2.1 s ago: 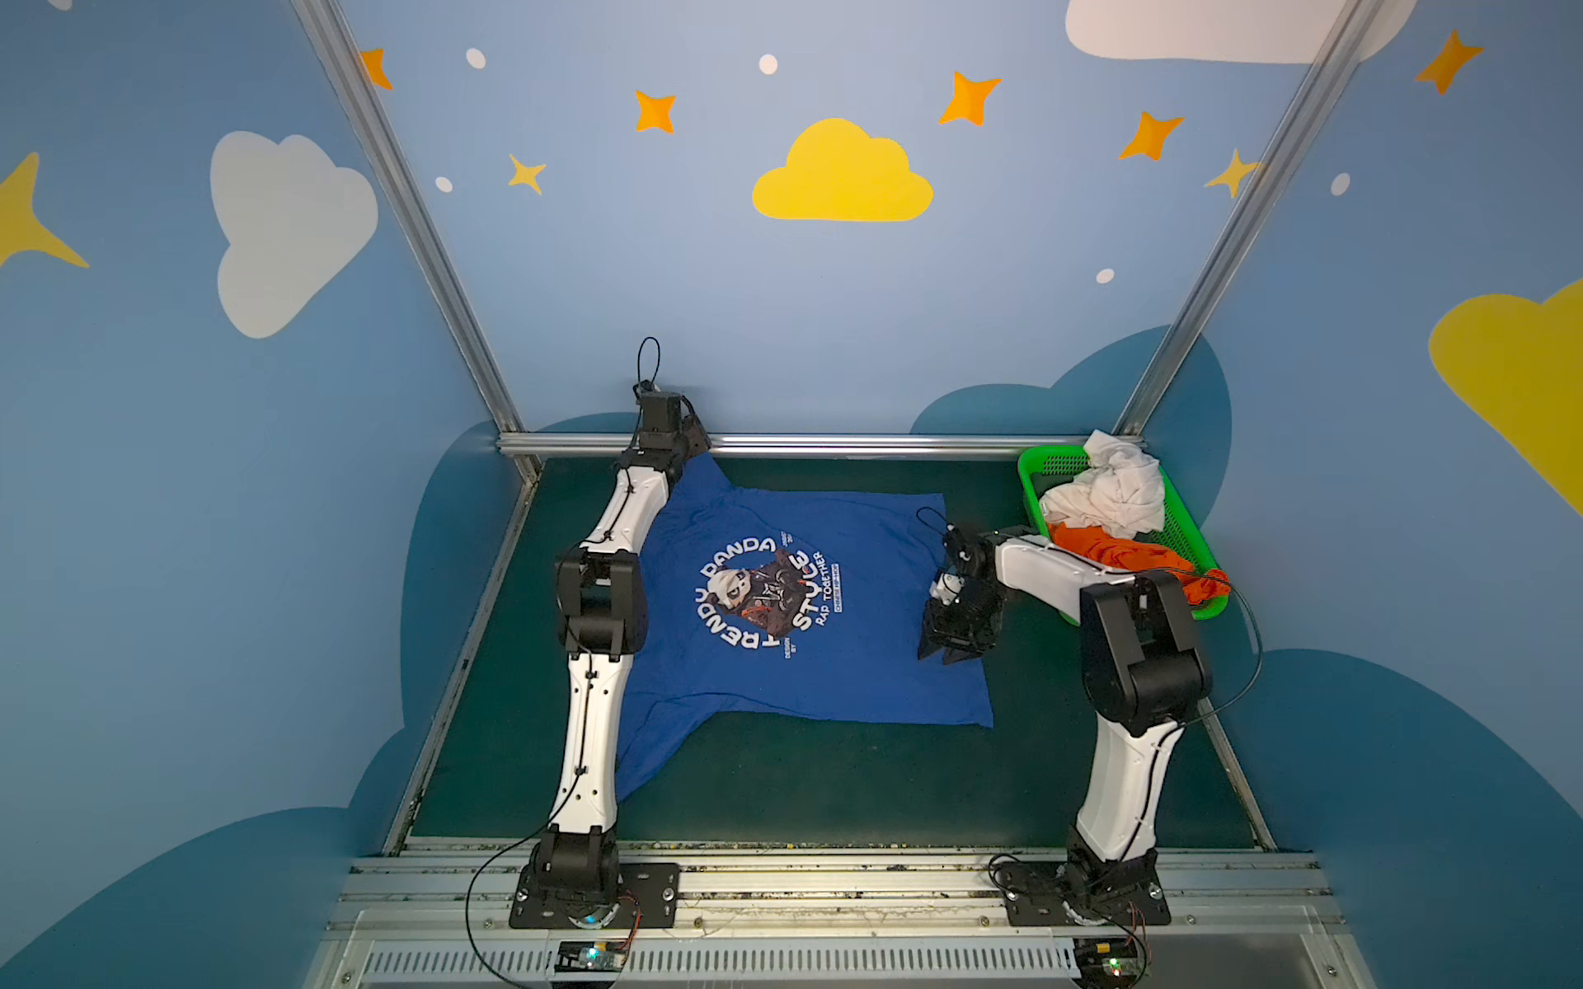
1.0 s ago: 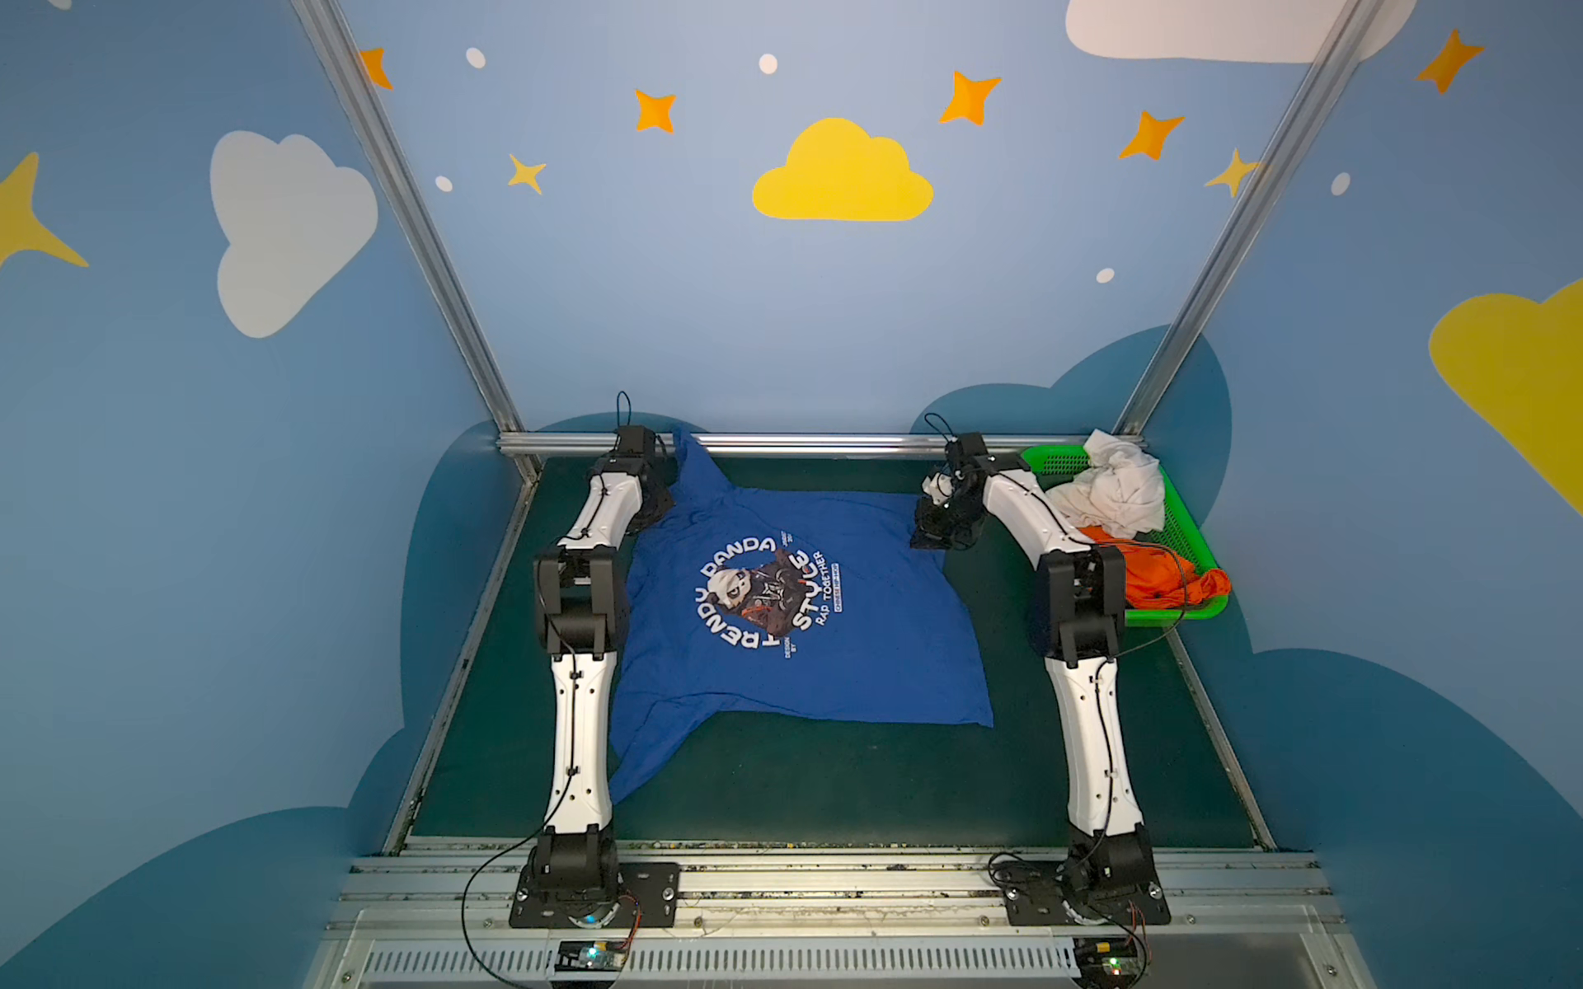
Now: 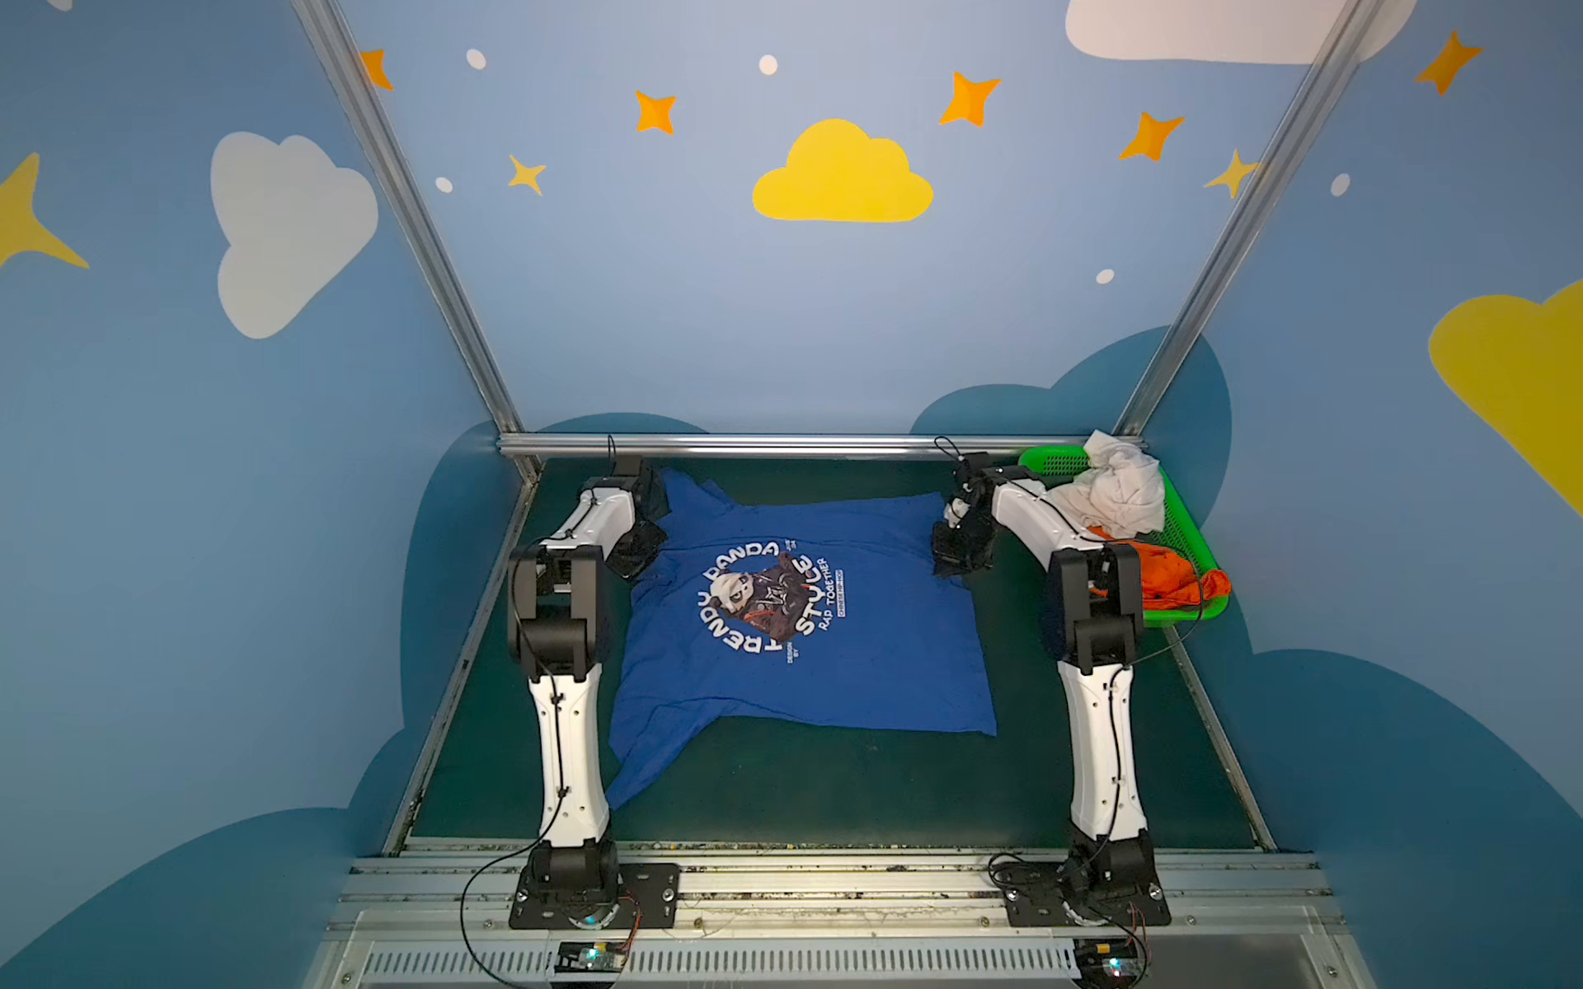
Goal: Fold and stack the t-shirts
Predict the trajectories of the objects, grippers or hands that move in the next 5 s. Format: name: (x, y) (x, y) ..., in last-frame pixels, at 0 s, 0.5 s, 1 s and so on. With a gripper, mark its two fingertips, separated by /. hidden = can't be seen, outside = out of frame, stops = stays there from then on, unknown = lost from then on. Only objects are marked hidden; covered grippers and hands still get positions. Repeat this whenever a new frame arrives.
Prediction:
blue panda t-shirt: (789, 621) (834, 626) (834, 626) (834, 626) (834, 626) (819, 621) stops
robot's left gripper: (639, 568)/(639, 568) (637, 501)/(640, 498) (662, 525)/(683, 507) (678, 528)/(698, 518) (666, 533)/(669, 532) (644, 507)/(648, 505) (650, 489)/(659, 482) (618, 478)/(636, 465) (675, 591)/(675, 590) (686, 583)/(686, 583) (686, 566)/(687, 566)
robot's right gripper: (938, 571)/(945, 572) (967, 562)/(974, 563) (938, 554)/(947, 556) (928, 552)/(938, 554) (930, 562)/(939, 565) (920, 576)/(930, 579) (884, 572)/(895, 574) (771, 635)/(785, 633) (739, 689)/(752, 686) (735, 718)/(750, 715) (742, 752)/(757, 748)

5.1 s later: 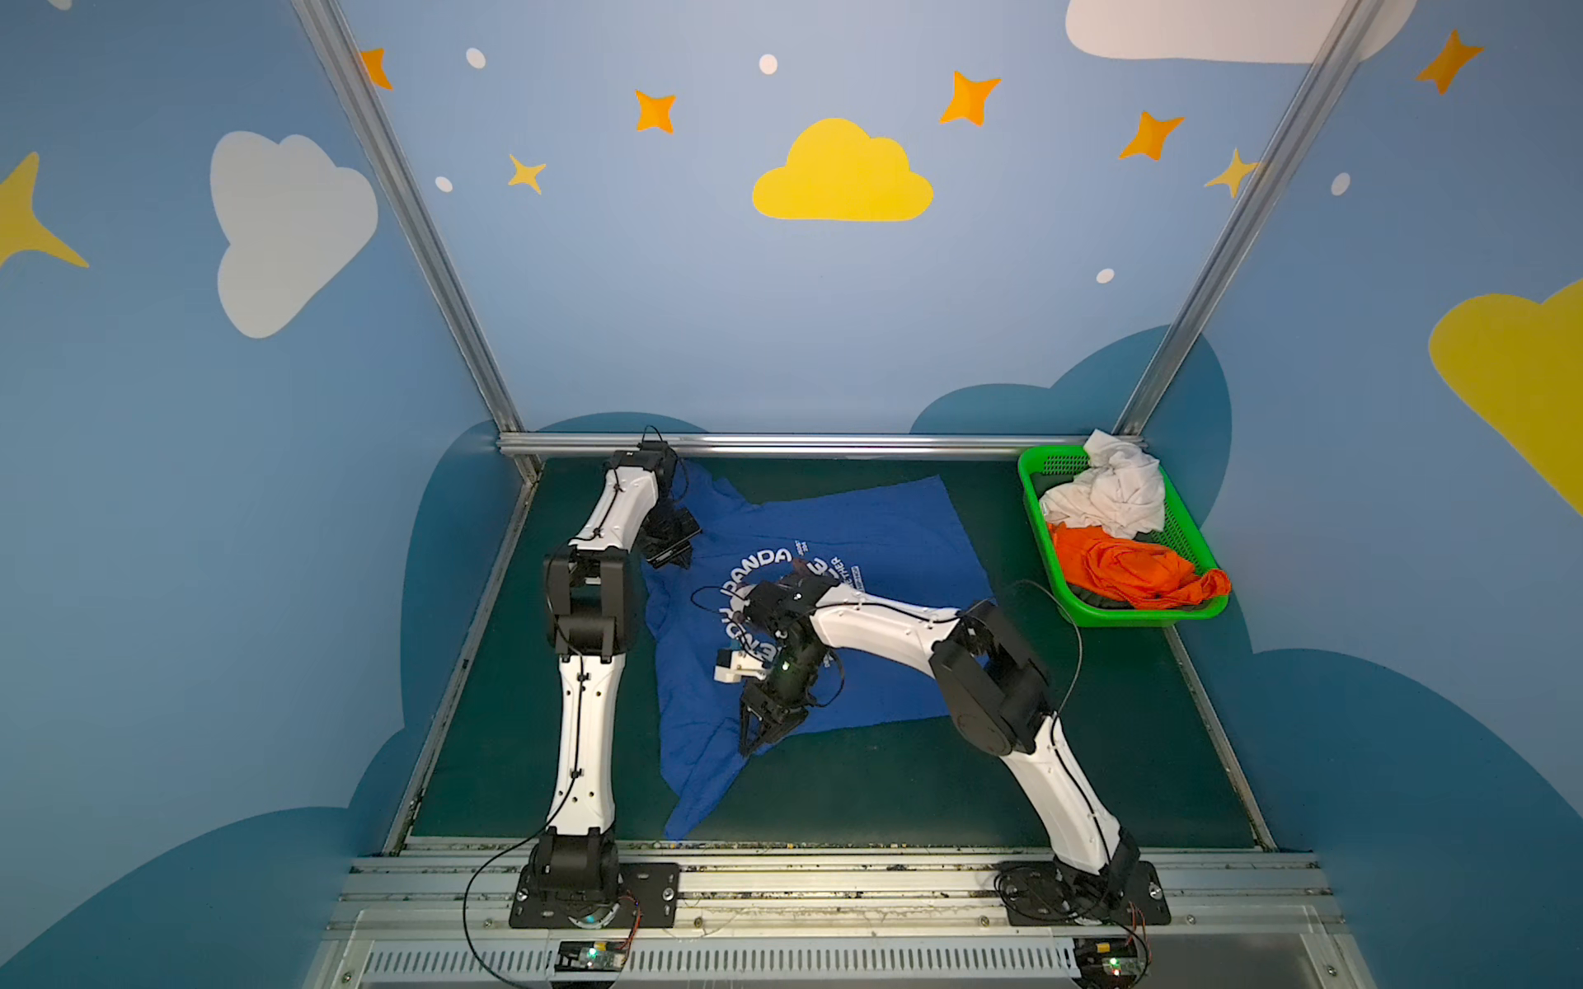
robot's left gripper: (687, 565)/(688, 564) (688, 563)/(688, 563) (688, 560)/(694, 555) (662, 508)/(702, 484) (630, 669)/(657, 651) (663, 698)/(670, 693) (699, 668)/(699, 667) (731, 674)/(751, 673) (712, 649)/(765, 646) (677, 694)/(699, 684) (695, 672)/(723, 651)
robot's right gripper: (742, 756)/(756, 751) (767, 789)/(782, 784) (783, 775)/(797, 768) (798, 654)/(812, 652) (826, 630)/(841, 631) (832, 637)/(846, 638) stops

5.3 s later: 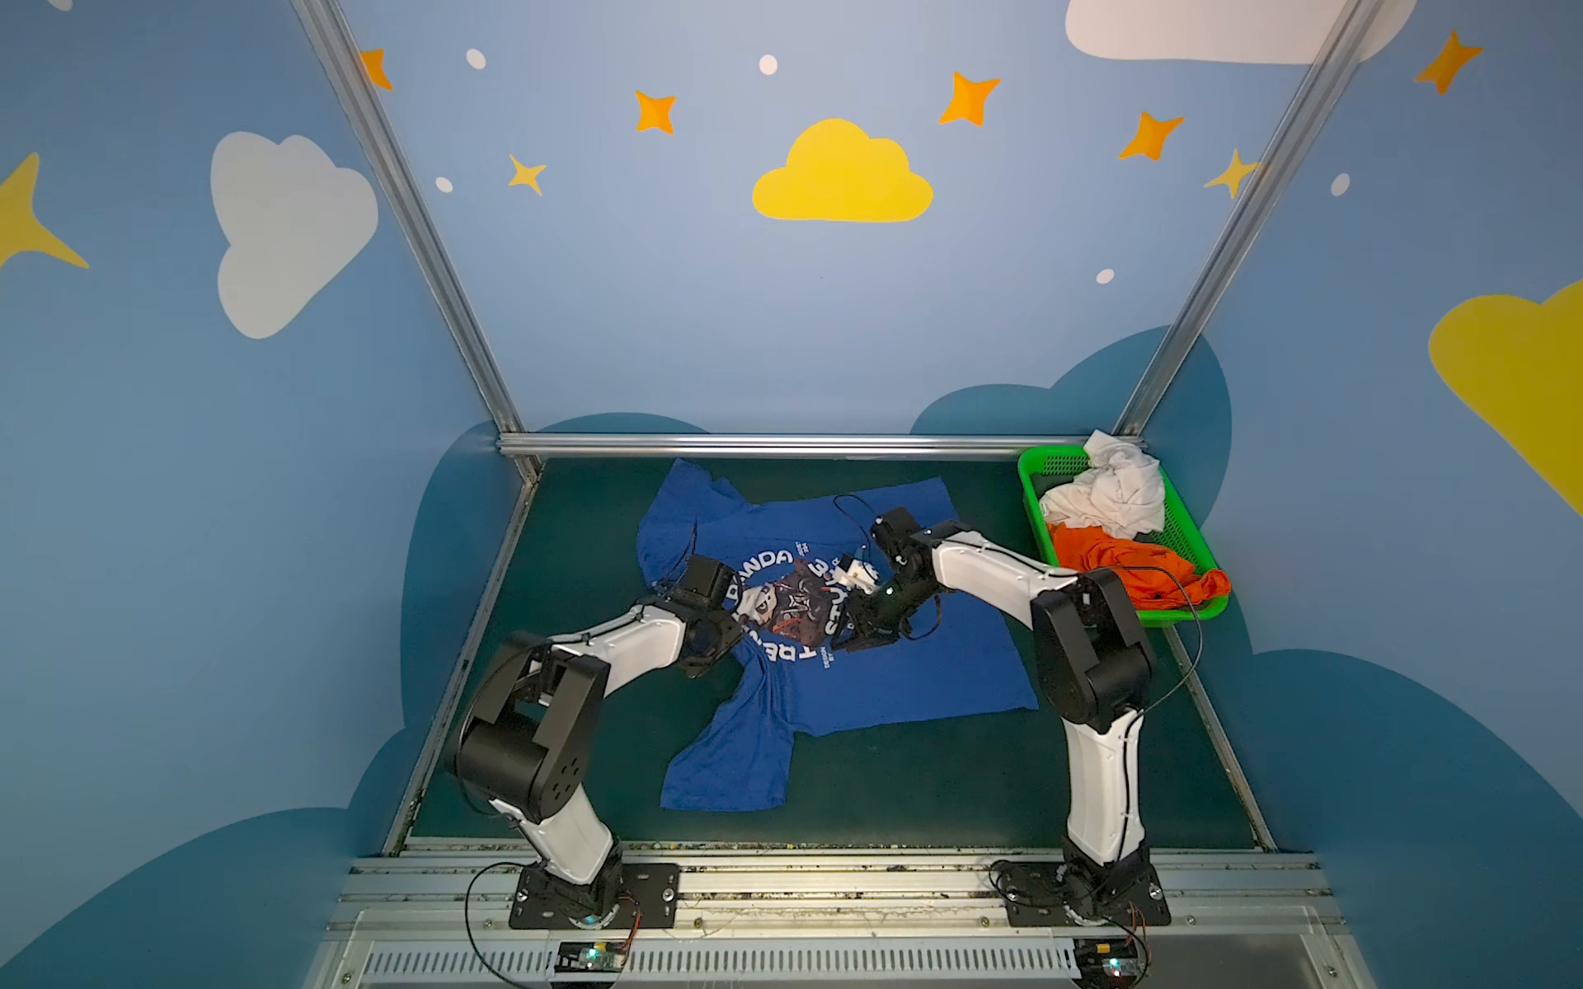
robot's left gripper: (711, 653)/(734, 636) (725, 640)/(733, 635) (725, 631)/(727, 630) (699, 633)/(700, 633) (661, 645)/(664, 645) (618, 641)/(648, 647) (656, 611)/(660, 611) (661, 600)/(664, 600) (672, 577)/(676, 575) (696, 522)/(708, 514) (675, 524)/(680, 522)
robot's right gripper: (832, 646)/(846, 648) (832, 646)/(845, 648) (833, 649)/(846, 651) (849, 654)/(862, 656) (851, 657)/(863, 659) (848, 656)/(861, 659) (785, 691)/(786, 691) (758, 767)/(759, 766) (746, 760)/(750, 759) (759, 679)/(769, 677) (860, 561)/(866, 563)

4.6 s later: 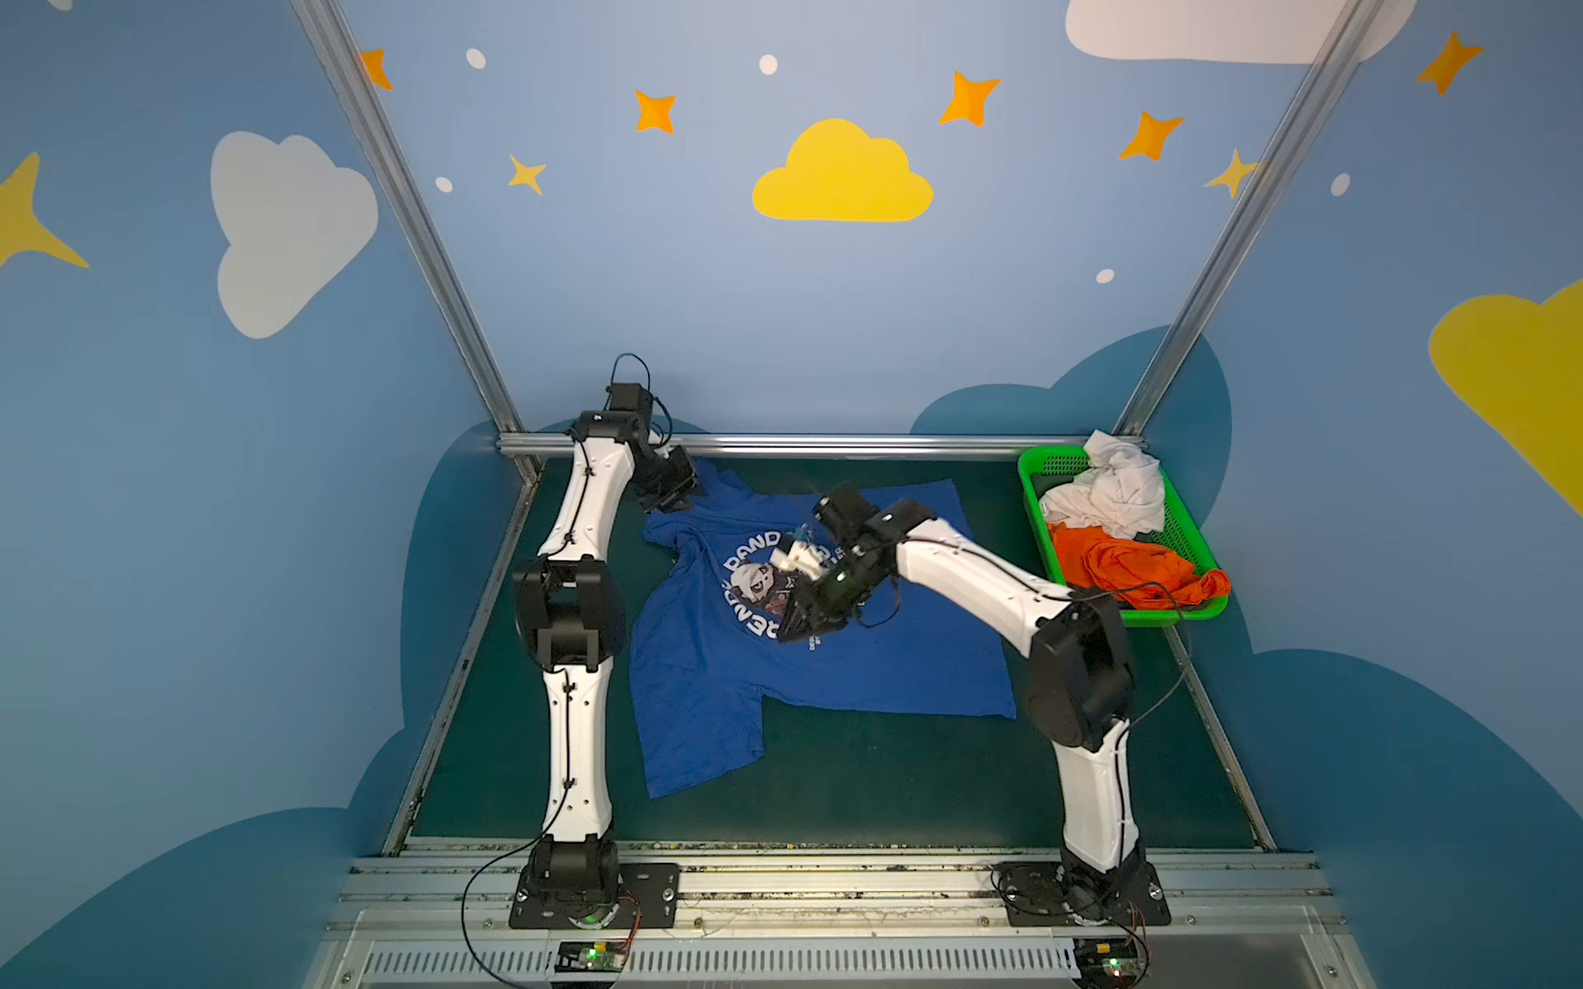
robot's left gripper: (692, 501)/(705, 493) (673, 552)/(675, 550) (647, 602)/(647, 602) (622, 610)/(622, 610) (617, 509)/(641, 495) (646, 523)/(677, 506) (646, 513)/(676, 493) (656, 501)/(674, 488) (667, 495)/(667, 495) (663, 474)/(663, 474) (667, 473)/(667, 472)
robot's right gripper: (779, 637)/(789, 636) (874, 549)/(877, 549) (915, 537)/(916, 538) (939, 550)/(939, 550) (941, 513)/(950, 517) (955, 499)/(970, 507) (953, 501)/(973, 513) (956, 501)/(964, 506) stops

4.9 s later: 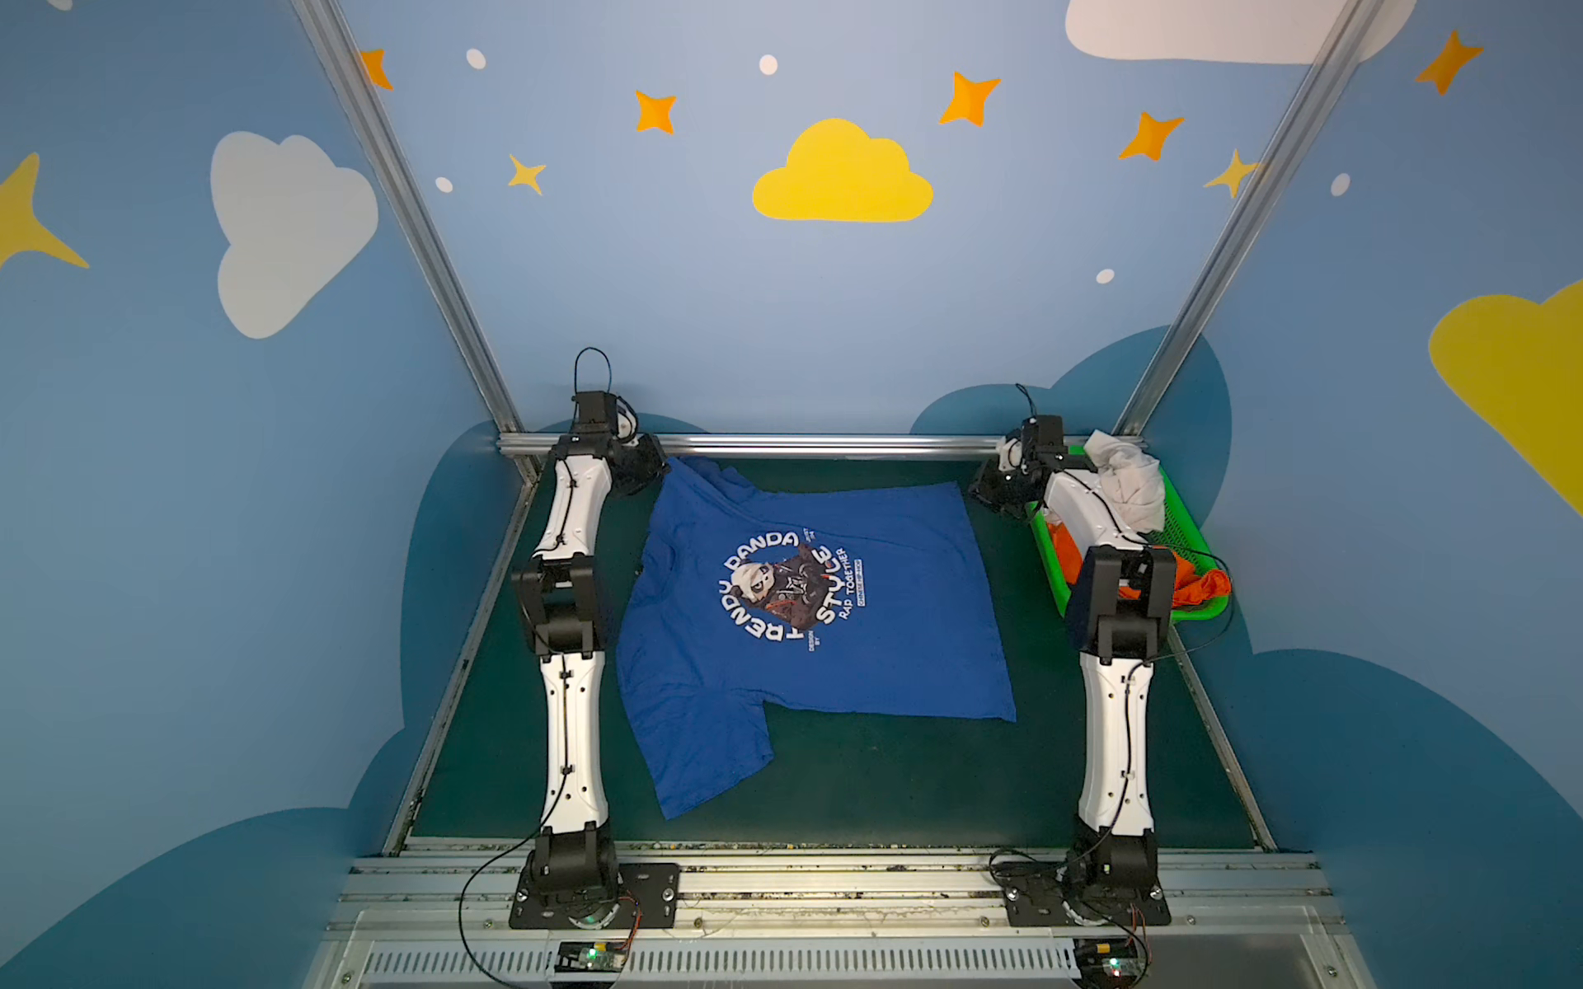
robot's left gripper: (666, 466)/(667, 466) (668, 480)/(668, 480) (667, 479)/(667, 479) (667, 480)/(667, 480) (667, 481)/(667, 481) (667, 479)/(667, 479) (664, 511)/(664, 511) (649, 525)/(649, 525) (635, 541)/(648, 533) (614, 497)/(656, 479) (655, 496)/(686, 481)
robot's right gripper: (965, 494)/(966, 494) (961, 486)/(973, 493) (956, 493)/(971, 503) (948, 489)/(958, 497) (950, 496)/(951, 496) (959, 496)/(960, 497) (965, 515)/(966, 516) (970, 535)/(970, 535) (971, 537)/(975, 539) (967, 520)/(989, 528) (958, 524)/(978, 533)

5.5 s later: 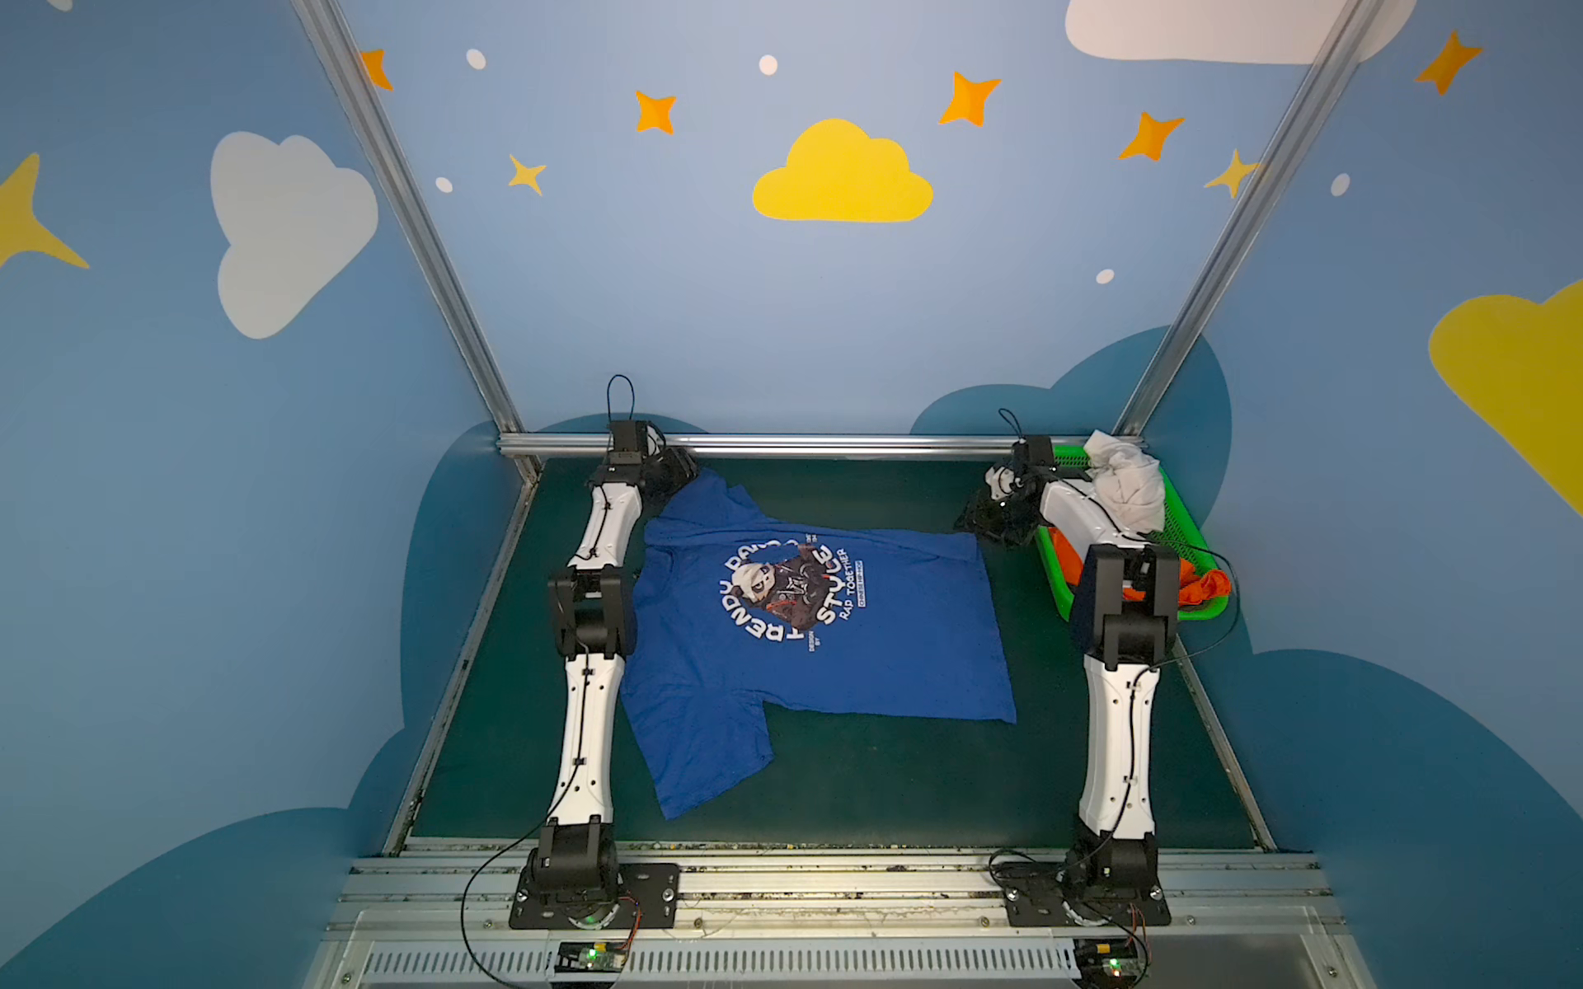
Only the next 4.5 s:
robot's left gripper: (678, 478)/(699, 465) (694, 474)/(706, 466) (678, 494)/(703, 484) (667, 498)/(705, 493) (694, 491)/(700, 491) (669, 497)/(705, 499) (682, 505)/(696, 507) (692, 505)/(692, 505) (704, 488)/(705, 488) (704, 488)/(704, 488)

